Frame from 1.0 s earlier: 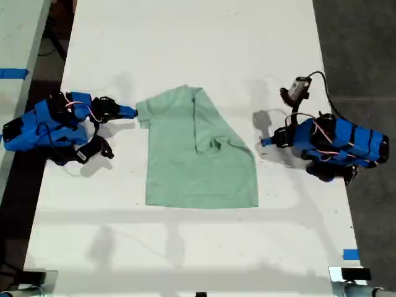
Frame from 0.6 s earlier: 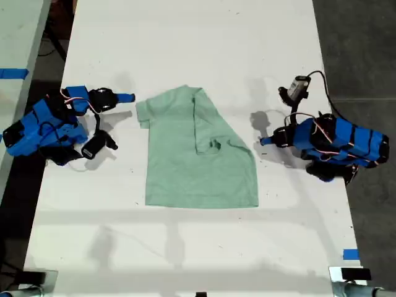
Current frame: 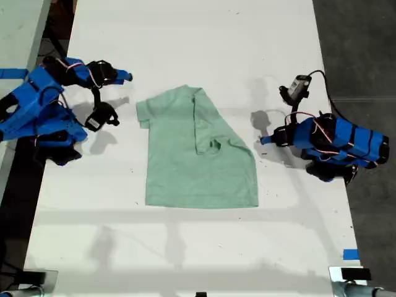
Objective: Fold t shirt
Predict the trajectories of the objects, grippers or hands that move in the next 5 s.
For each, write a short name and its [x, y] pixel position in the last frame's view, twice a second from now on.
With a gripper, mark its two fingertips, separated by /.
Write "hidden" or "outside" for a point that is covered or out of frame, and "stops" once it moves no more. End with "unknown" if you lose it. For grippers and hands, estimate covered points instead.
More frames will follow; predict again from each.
robot's left gripper: [129, 78]/[133, 77] [142, 101]/[151, 99] [144, 105]/[144, 105] [170, 96]/[170, 96] [200, 126]/[208, 128] [176, 82]/[176, 82] [139, 93]/[139, 93] [136, 90]/[136, 90] stops

